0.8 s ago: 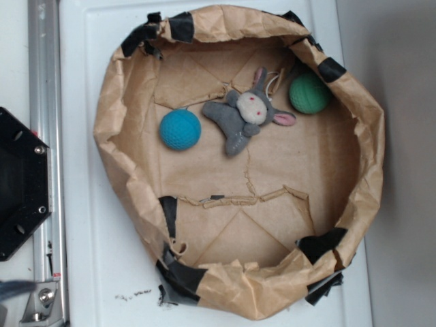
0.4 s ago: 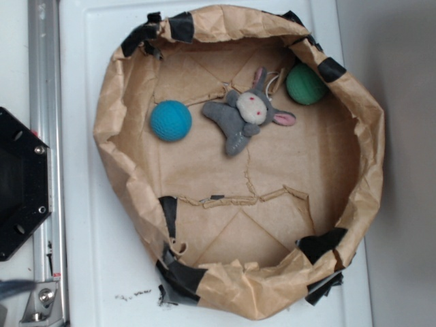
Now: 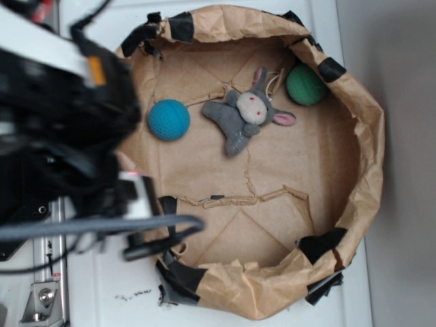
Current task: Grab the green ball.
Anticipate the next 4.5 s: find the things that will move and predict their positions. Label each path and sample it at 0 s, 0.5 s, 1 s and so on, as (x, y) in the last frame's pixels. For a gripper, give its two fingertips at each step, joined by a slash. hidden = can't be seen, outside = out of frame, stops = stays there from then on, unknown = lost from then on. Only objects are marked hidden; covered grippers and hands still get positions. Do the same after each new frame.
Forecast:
green ball: (307, 84) (307, 84) (307, 84) (307, 84) (307, 84) hidden hidden hidden (314, 102) (297, 151)
black robot gripper: (112, 85)/(136, 184) (191, 78)/(219, 170) (191, 78)/(219, 170) (199, 70)/(232, 148) (235, 68)/(269, 144) (255, 70)/(285, 135) (275, 72)/(301, 126) (296, 73)/(317, 116) (303, 80)/(318, 120) (285, 128)/(296, 176)

